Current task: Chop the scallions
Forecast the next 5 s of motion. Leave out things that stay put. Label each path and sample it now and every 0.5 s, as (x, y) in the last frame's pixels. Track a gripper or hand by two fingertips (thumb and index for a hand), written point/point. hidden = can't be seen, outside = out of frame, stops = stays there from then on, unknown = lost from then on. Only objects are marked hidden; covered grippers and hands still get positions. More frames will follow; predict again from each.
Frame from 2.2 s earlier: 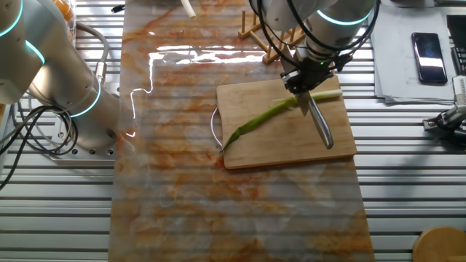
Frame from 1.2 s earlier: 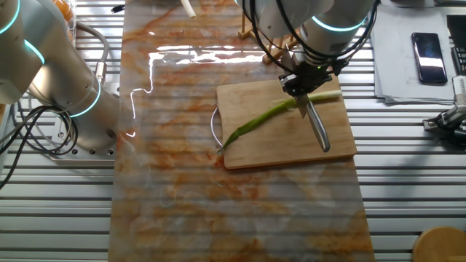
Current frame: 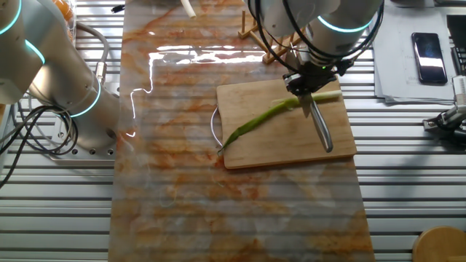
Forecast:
steel kitchen knife: (306, 98) (307, 98) (307, 99) (308, 99) (309, 100) (310, 100) (311, 101) (312, 101) stops
green scallion: (280, 110) (282, 110) (284, 110) (287, 111) (289, 111) (292, 111) (294, 112) (297, 112) (299, 112) (302, 113) (304, 113)

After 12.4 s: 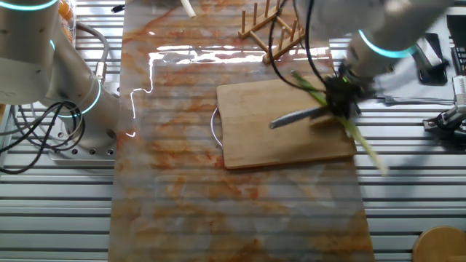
steel kitchen knife: (327, 110) (303, 81) (287, 65) (280, 60) (273, 58) (270, 65) (268, 69) (267, 69) (268, 66) (269, 63) (271, 60)
green scallion: (340, 117) (309, 86) (293, 72) (293, 72) (293, 72) (293, 72) (293, 72) (293, 72) (290, 81) (284, 95) (279, 109)
gripper: (328, 112)/(328, 113) (304, 90)/(304, 90) (282, 69)/(282, 69) (272, 63)/(272, 63) (271, 69)/(272, 69) (270, 74)/(270, 74) (270, 79)/(271, 79) (270, 79)/(270, 79) (273, 76)/(273, 76) (276, 71)/(277, 71) (277, 68)/(277, 68)

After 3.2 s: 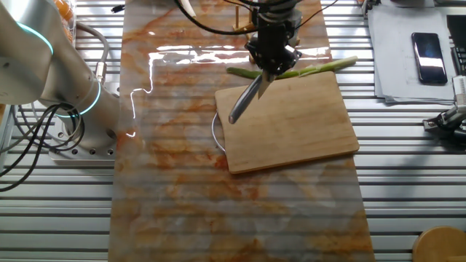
steel kitchen knife: (268, 70) (267, 68) (268, 65) (270, 62) (271, 59) (269, 57) (271, 61) (289, 75) (308, 92) (313, 104) (311, 109)
green scallion: (293, 72) (293, 72) (288, 86) (282, 101) (278, 113) (279, 119) stops
human hand: outside outside outside outside (336, 92)/(329, 76) (384, 56)/(371, 47) outside outside outside outside outside
gripper: (271, 80)/(271, 80) (269, 79)/(270, 79) (276, 72)/(276, 72) (276, 70)/(277, 70) (274, 66)/(275, 66) (274, 64)/(274, 64) (272, 66)/(272, 66) (285, 77)/(285, 77) (310, 94)/(310, 94) (314, 101)/(314, 101) (308, 108)/(308, 108)

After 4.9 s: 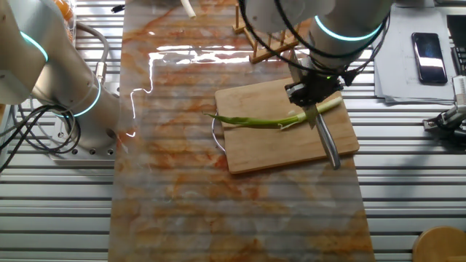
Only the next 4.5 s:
steel kitchen knife: (310, 108) (312, 112) (311, 112) (307, 112) (304, 112) (303, 113) (302, 116) (305, 117) (307, 120) (308, 114)
gripper: (307, 108)/(307, 108) (308, 111)/(309, 111) (306, 112)/(306, 112) (301, 113)/(302, 113) (299, 114)/(299, 114) (298, 114)/(299, 114) (297, 117)/(297, 117) (301, 118)/(301, 118) (301, 120)/(301, 120) (302, 111)/(302, 111)

